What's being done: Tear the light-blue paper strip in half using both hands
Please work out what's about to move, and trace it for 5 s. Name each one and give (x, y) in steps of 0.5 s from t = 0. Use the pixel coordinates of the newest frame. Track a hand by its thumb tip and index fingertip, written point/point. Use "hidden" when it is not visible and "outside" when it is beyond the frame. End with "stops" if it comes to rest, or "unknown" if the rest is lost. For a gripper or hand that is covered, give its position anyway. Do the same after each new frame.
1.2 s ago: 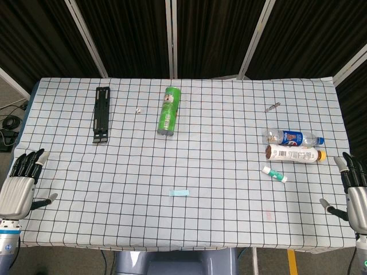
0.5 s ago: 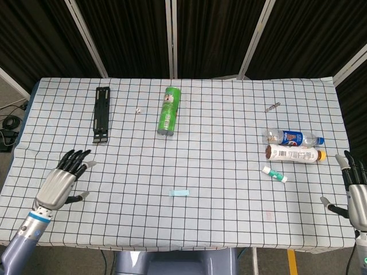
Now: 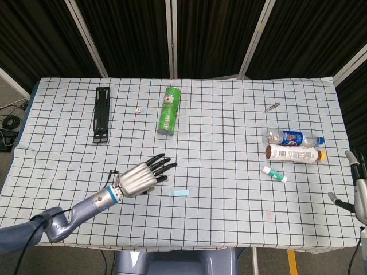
light-blue paper strip: (179, 193) (179, 193) (179, 193) (177, 194) (174, 190) (175, 177) (182, 163) (192, 157) (199, 159) stops
light-blue paper strip: (179, 193) (179, 193) (179, 193) (177, 194) (174, 190) (175, 177) (182, 163) (192, 157) (199, 159) stops
left robot hand: (153, 188)/(164, 180) (167, 193)/(173, 190) (168, 195)/(172, 192) (168, 196)/(172, 193) (168, 190)/(172, 188) (171, 175)/(174, 173) (179, 162)/(182, 160) (188, 157)/(190, 155) (196, 158)/(198, 156) stops
right robot hand: (330, 194)/(347, 152) (335, 193)/(356, 151) (336, 193)/(356, 151) (336, 194)/(356, 151) (327, 194)/(343, 151) (299, 191)/(307, 150) (243, 178)/(239, 152) (212, 175)/(210, 158) (204, 171)/(204, 158) (205, 168)/(204, 159) (207, 166)/(205, 160)

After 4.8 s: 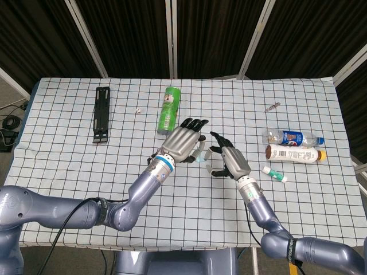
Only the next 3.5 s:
light-blue paper strip: (200, 159) (200, 159) (202, 160) (204, 161) (203, 160) (187, 152) (161, 149) (159, 150)
light-blue paper strip: (200, 159) (200, 159) (202, 160) (204, 161) (206, 163) (212, 169) (215, 178) (207, 188)
left robot hand: (197, 158)/(199, 155) (197, 158)/(199, 156) (200, 159)/(202, 157) (201, 160)/(204, 158) (200, 159)/(203, 156) (186, 151)/(188, 147) (144, 151)/(147, 131) (119, 158)/(123, 115)
right robot hand: (207, 166)/(205, 159) (206, 166)/(204, 160) (207, 165)/(206, 161) (208, 165)/(207, 162) (210, 168)/(209, 164) (216, 172)/(215, 168) (230, 175)/(229, 158) (240, 179)/(241, 140)

